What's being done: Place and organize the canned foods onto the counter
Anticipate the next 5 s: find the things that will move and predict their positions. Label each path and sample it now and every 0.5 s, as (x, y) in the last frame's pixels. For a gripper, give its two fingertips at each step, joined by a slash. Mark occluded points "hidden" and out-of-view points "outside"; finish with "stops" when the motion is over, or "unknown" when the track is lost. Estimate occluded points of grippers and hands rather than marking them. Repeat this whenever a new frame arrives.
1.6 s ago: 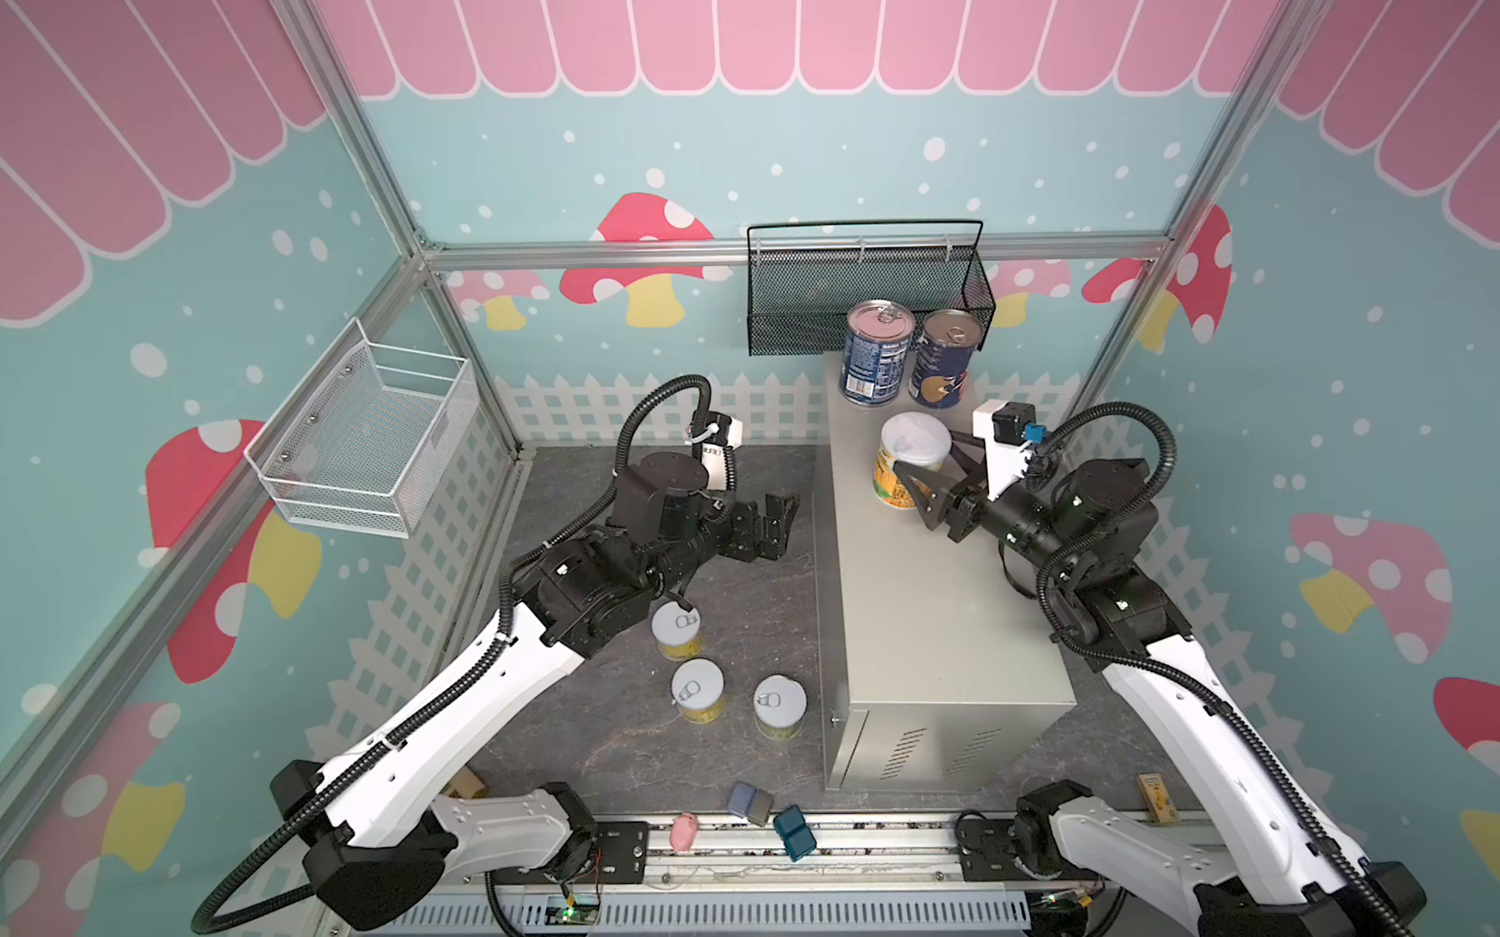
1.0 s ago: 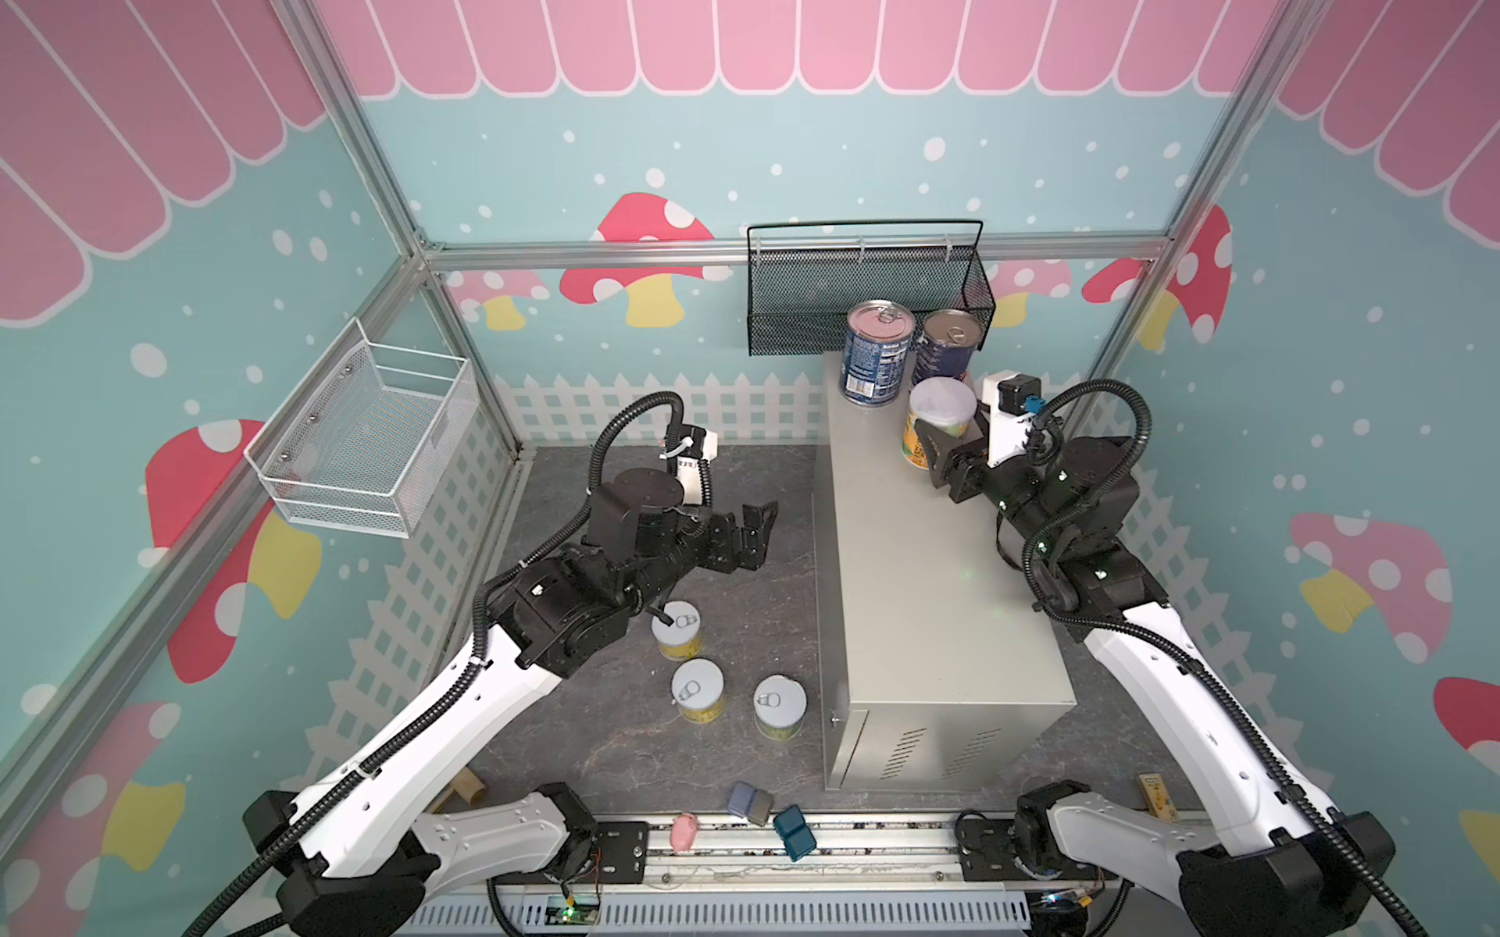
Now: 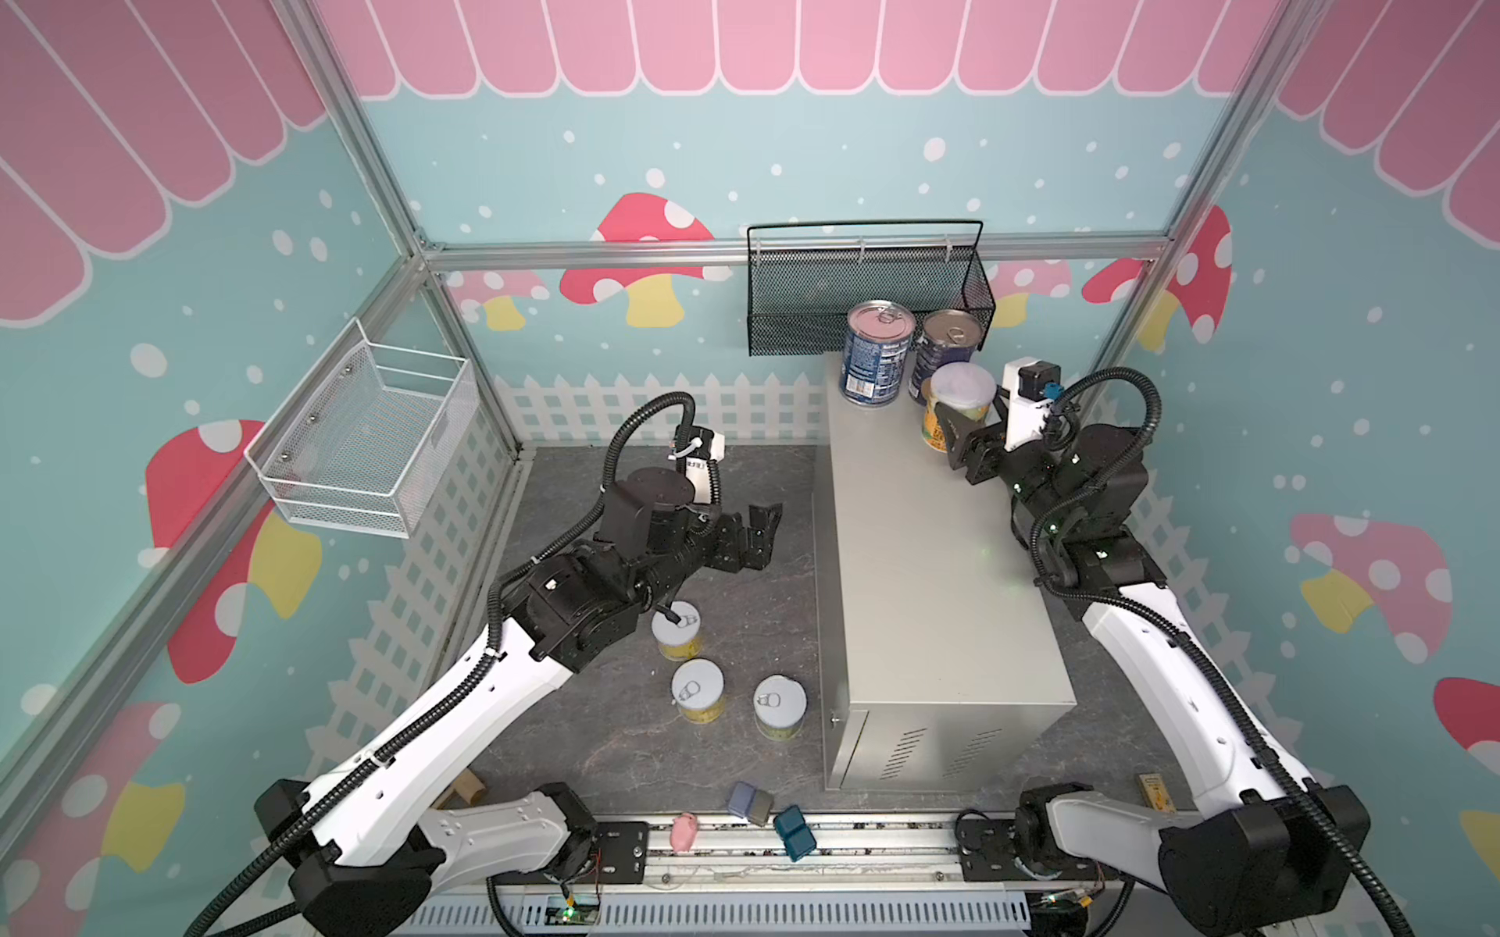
robot's left gripper: (712, 495)/(779, 509) (712, 496)/(780, 509) (712, 496)/(780, 509) (712, 488)/(781, 499) (657, 491)/(727, 489) (624, 573)/(691, 563) stops
robot's right gripper: (941, 406)/(988, 390) (940, 405)/(987, 388) (938, 407)/(988, 389) (926, 433)/(988, 410) (995, 421)/(1076, 409) (1025, 419)/(1109, 416) (1013, 409)/(1080, 396) (993, 418)/(1052, 402) stops

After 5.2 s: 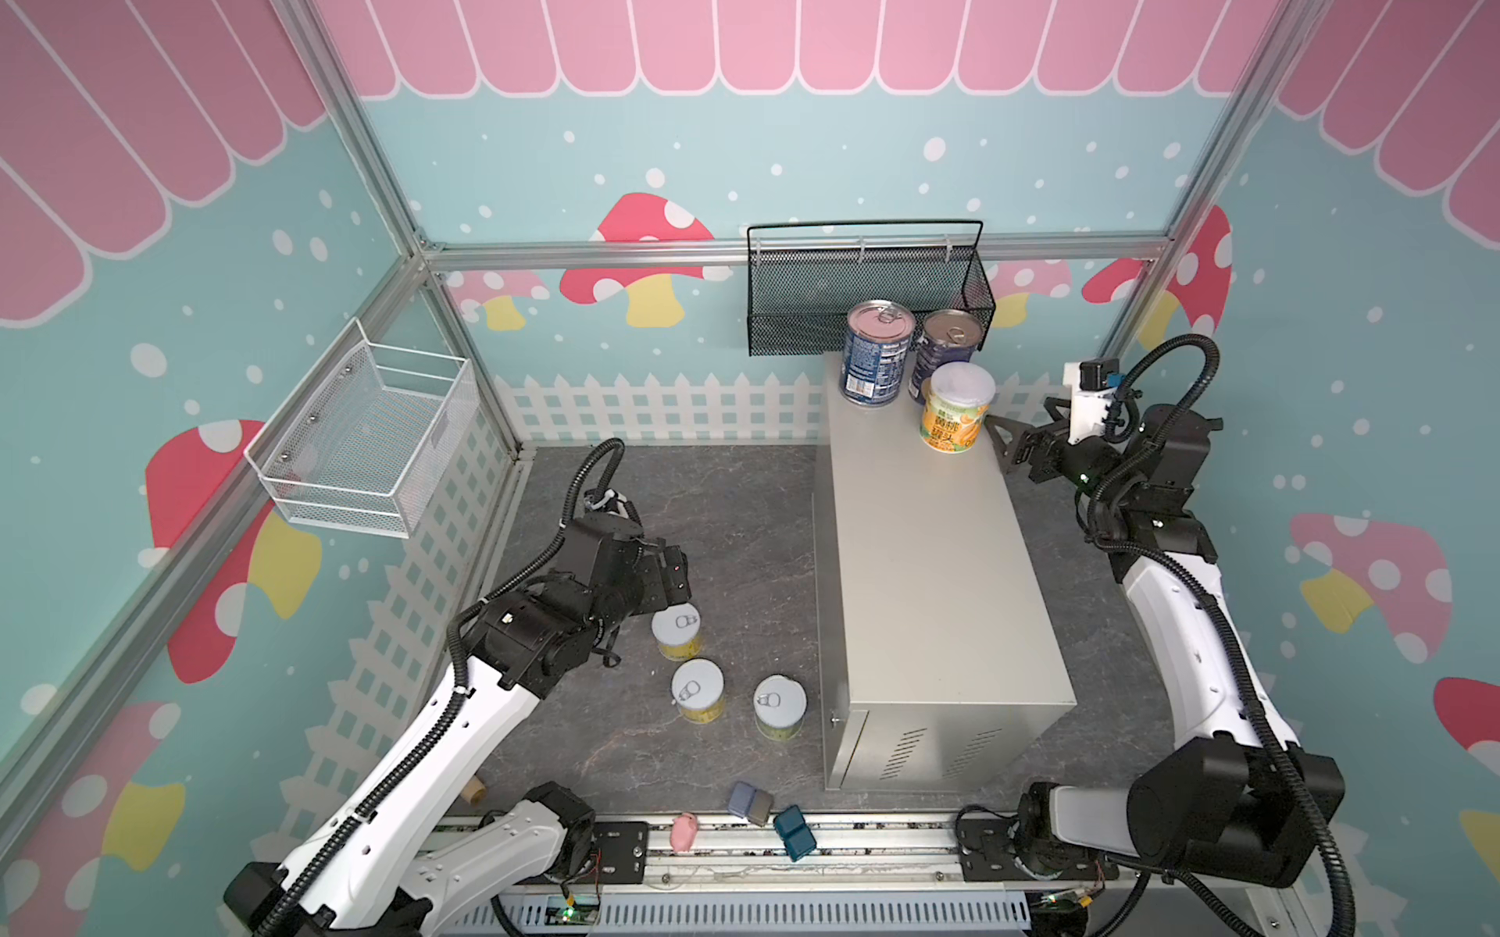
yellow pull-tab can: (677, 630) (677, 630) (677, 630) (677, 630) (677, 630) (677, 630) (681, 630) (678, 630) (715, 591) (762, 541) (828, 518)
robot's left gripper: (618, 572)/(684, 561) (616, 571)/(682, 559) (615, 570)/(681, 558) (614, 571)/(681, 560) (618, 586)/(684, 574) (638, 623)/(699, 611) (650, 630)/(706, 619) (654, 628)/(695, 620) (660, 569)/(705, 568) (735, 519)/(780, 547) (810, 488)/(853, 527)
robot's right gripper: (988, 418)/(1045, 402) (986, 419)/(1042, 403) (985, 419)/(1041, 403) (990, 417)/(1050, 405) (1035, 408)/(1109, 407) (1011, 444)/(1086, 430) (971, 493)/(1030, 455) (944, 503)/(995, 462) (937, 502)/(988, 465) (948, 491)/(1006, 463) (955, 494)/(1016, 469)

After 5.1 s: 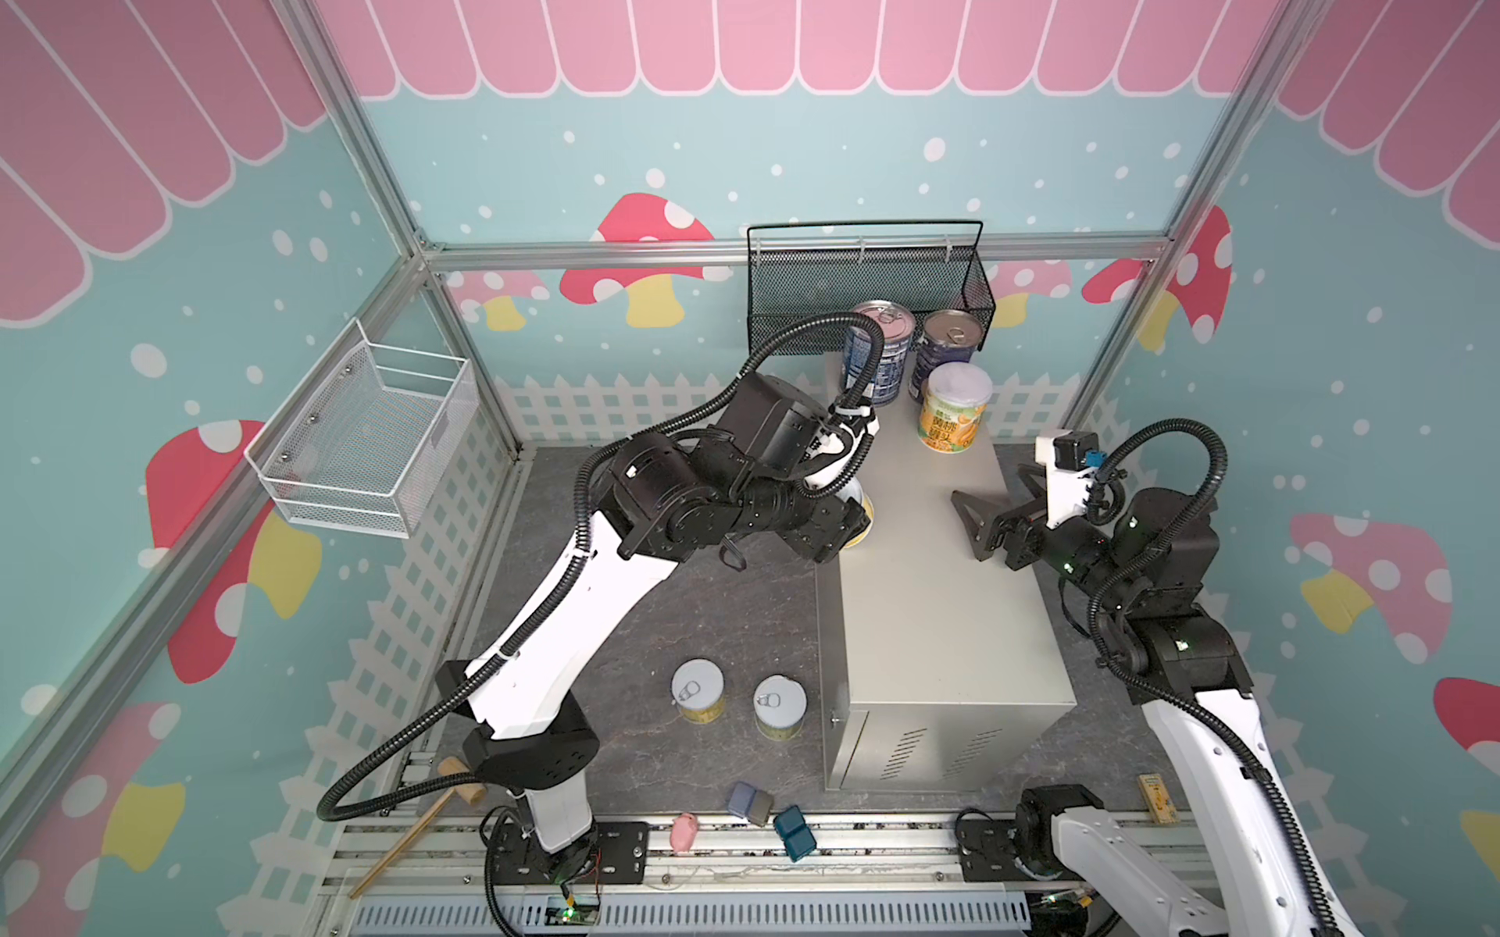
yellow pull-tab can: (841, 513) (862, 495) (875, 486) (877, 485) (875, 480) (877, 466) (883, 442) (880, 424) stops
robot's left gripper: (819, 484)/(861, 522) (864, 456)/(907, 492) (865, 449)/(916, 488) (862, 453)/(916, 493) (835, 453)/(892, 492) (849, 454)/(892, 480) (854, 427)/(898, 449) (851, 409)/(894, 428) (856, 404)/(899, 422) (856, 402)/(902, 421) (833, 429)/(888, 452)

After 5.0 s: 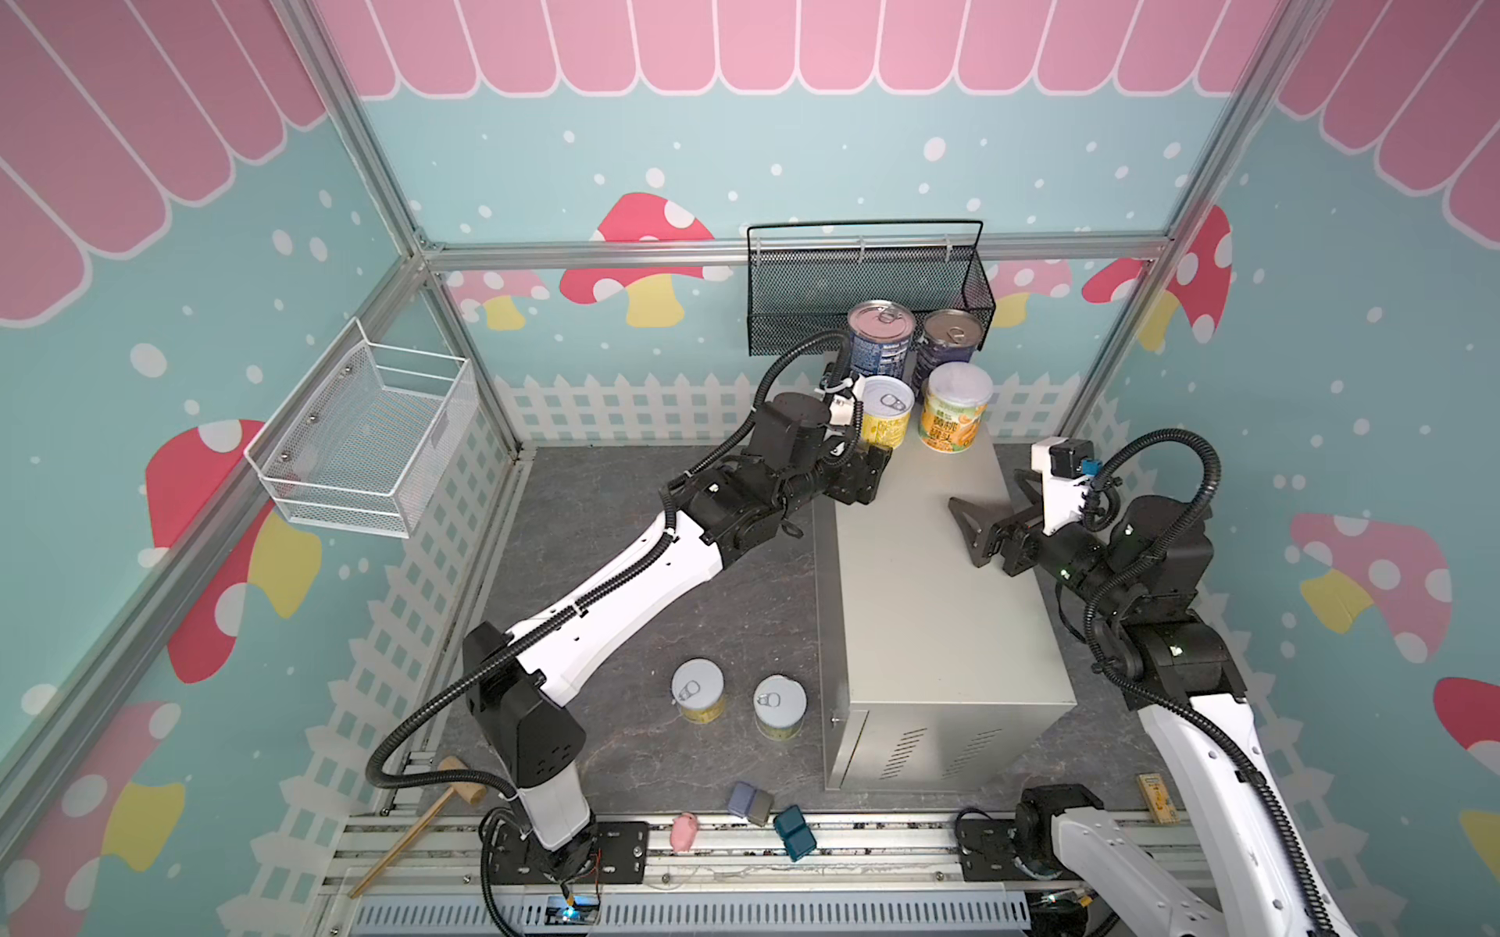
yellow pull-tab can: (698, 691) (698, 691) (698, 691) (698, 691) (698, 691) (697, 691) (708, 658) (744, 589) (809, 572) (873, 554) (926, 537)
robot's left gripper: (833, 429)/(888, 452) (724, 472)/(788, 490) (644, 604)/(708, 605) (643, 662)/(706, 658) (668, 679)/(728, 679) (670, 688)/(725, 689) (676, 672)/(720, 674) (709, 565)/(756, 579) (761, 524)/(805, 557) (850, 523)/(892, 565) (905, 507)/(949, 550)
robot's right gripper: (952, 501)/(1013, 475) (952, 500)/(1014, 474) (973, 483)/(1043, 469) (992, 469)/(1068, 460) (992, 470)/(1067, 460) (988, 474)/(1062, 462) (987, 474)/(1061, 461) (987, 475)/(1062, 462) (991, 483)/(1066, 470) (997, 493)/(1073, 478) (995, 498)/(1071, 482)

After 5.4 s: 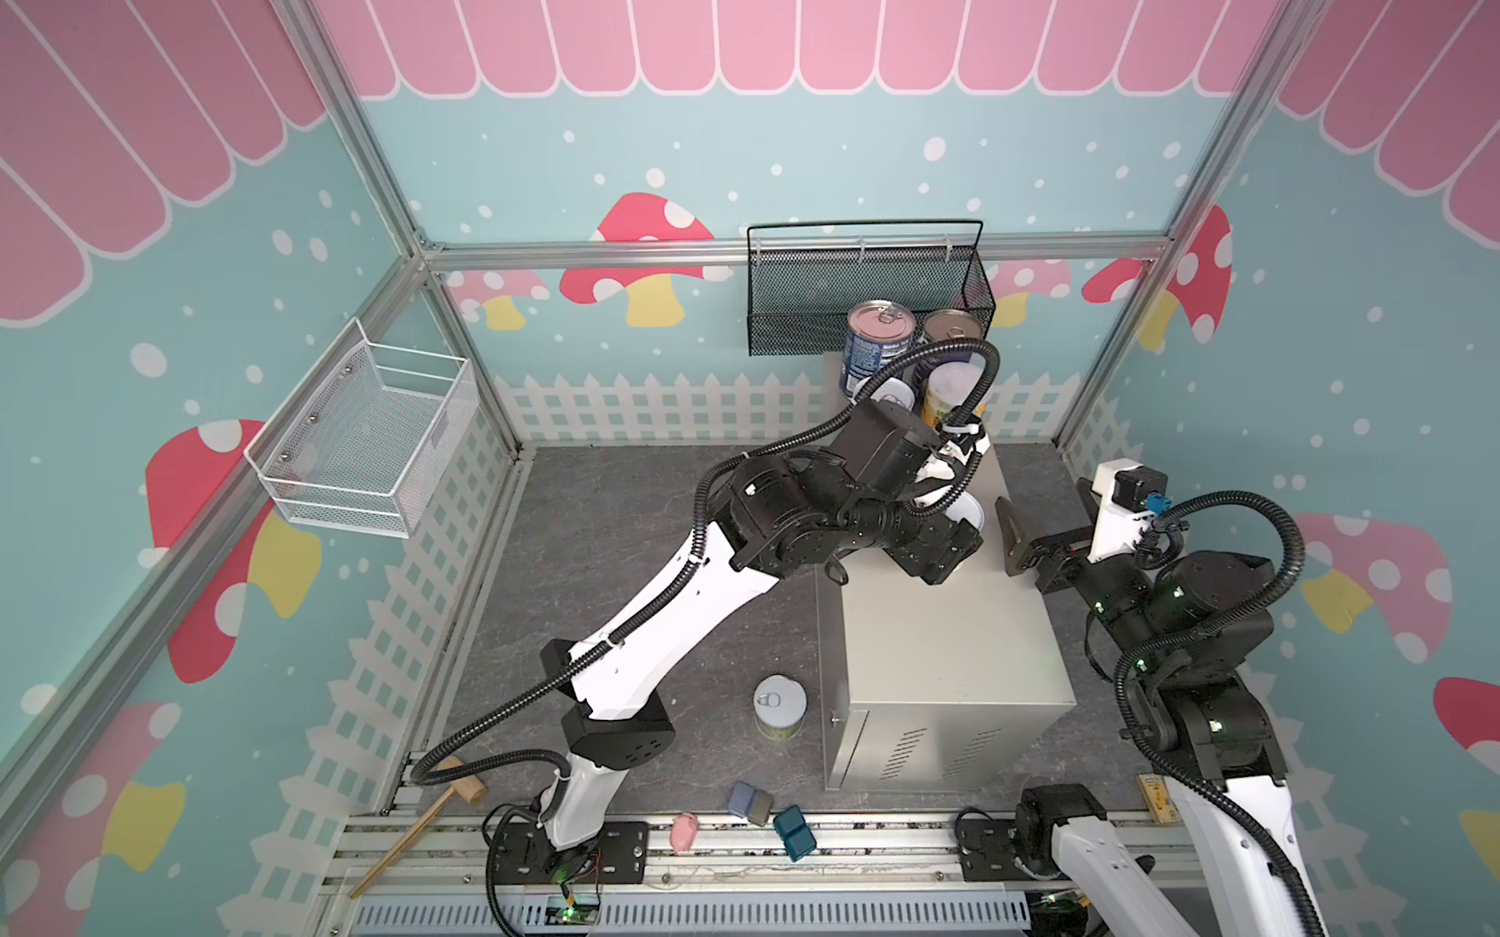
yellow pull-tab can: (947, 529) (947, 529) (932, 528) (926, 527) (933, 517) (956, 481) (966, 463) stops
robot's left gripper: (925, 499)/(975, 544) (926, 494)/(982, 540) (793, 440)/(859, 479) (742, 471)/(805, 500) (727, 482)/(791, 509) stops
robot's right gripper: (999, 499)/(1076, 482) (986, 512)/(1059, 487) (949, 548)/(1005, 495) (922, 554)/(959, 492) (912, 529)/(940, 482) (933, 476)/(976, 451) (943, 456)/(991, 437) (937, 461)/(996, 439) (988, 445)/(1064, 425) (1048, 405)/(1132, 399) (1028, 448)/(1094, 435)

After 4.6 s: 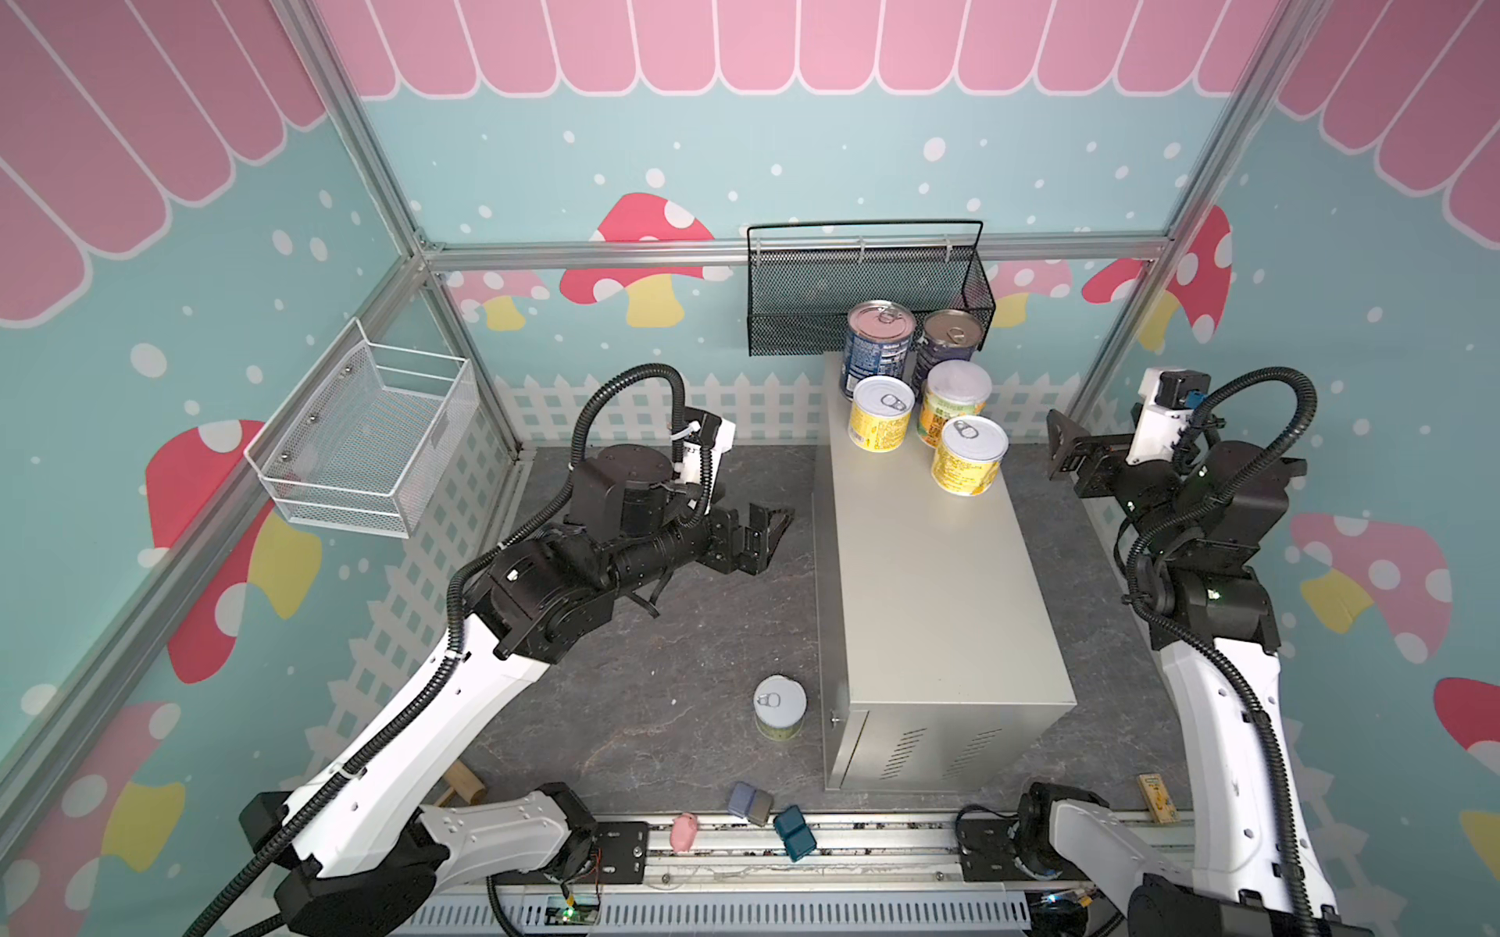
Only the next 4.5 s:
robot's left gripper: (727, 488)/(791, 512) (727, 491)/(791, 514) (726, 491)/(790, 514) (726, 491)/(791, 514) (727, 492)/(791, 515) (727, 495)/(791, 517) (729, 496)/(794, 518) (720, 502)/(785, 516) (684, 566)/(747, 566) (703, 681)/(763, 694)
robot's right gripper: (1052, 413)/(1132, 408) (1024, 449)/(1089, 434) (1013, 452)/(1073, 432) (1007, 454)/(1064, 431) (1005, 454)/(1061, 431) (1004, 452)/(1062, 431) (1001, 454)/(1058, 432) (1011, 448)/(1070, 434) (1018, 450)/(1079, 445) (1021, 455)/(1082, 453)

